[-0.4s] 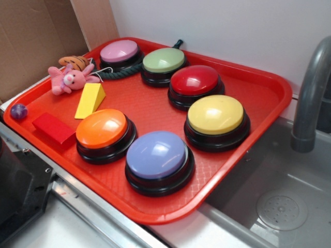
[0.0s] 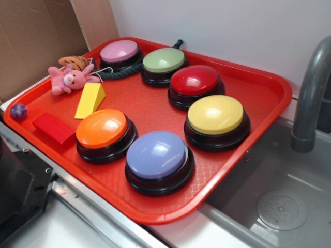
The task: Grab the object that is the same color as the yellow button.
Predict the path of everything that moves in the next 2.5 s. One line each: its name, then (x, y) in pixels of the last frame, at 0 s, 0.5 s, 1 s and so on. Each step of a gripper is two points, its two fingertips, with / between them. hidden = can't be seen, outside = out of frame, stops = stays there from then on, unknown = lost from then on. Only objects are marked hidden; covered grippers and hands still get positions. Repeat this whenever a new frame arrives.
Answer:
robot's right gripper: outside (18, 10)/(51, 12) (62, 54)/(97, 53) (80, 86)/(112, 87) (82, 100)/(111, 101) (82, 99)/(105, 101)

